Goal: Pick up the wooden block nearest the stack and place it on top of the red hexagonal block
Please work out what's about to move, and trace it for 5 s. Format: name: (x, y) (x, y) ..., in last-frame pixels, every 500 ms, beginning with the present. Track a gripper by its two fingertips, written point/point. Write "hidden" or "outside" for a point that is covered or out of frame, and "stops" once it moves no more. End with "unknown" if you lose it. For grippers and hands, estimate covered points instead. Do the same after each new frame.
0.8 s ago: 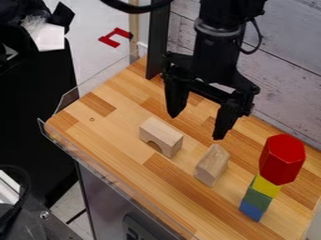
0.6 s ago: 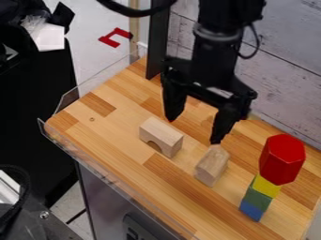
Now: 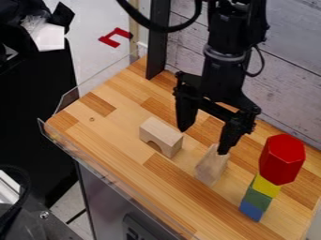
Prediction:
wooden block with rounded top: (212, 165) (212, 165) (212, 165) (211, 165) (211, 165) (211, 165) (206, 145) (200, 120) (221, 107) (248, 101) (268, 112)
black robot gripper: (183, 131)/(222, 154) (187, 146)/(225, 166) (189, 157)/(227, 175) (190, 156)/(227, 174) (189, 161)/(226, 179) (192, 166)/(224, 181) (188, 147)/(218, 160) (181, 122)/(212, 133) (199, 109)/(234, 122) (223, 102)/(262, 118) (242, 112)/(282, 131)

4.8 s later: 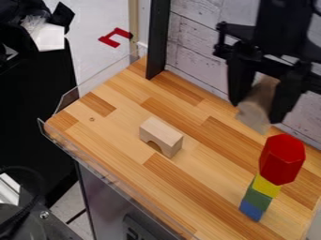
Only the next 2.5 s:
wooden block with rounded top: (260, 104) (279, 124) (292, 138) (296, 142) (292, 141) (292, 141)
black robot gripper: (235, 105)/(274, 123) (253, 124)/(293, 143) (266, 137)/(306, 157) (271, 141)/(311, 162) (265, 141)/(313, 166) (259, 131)/(314, 156)

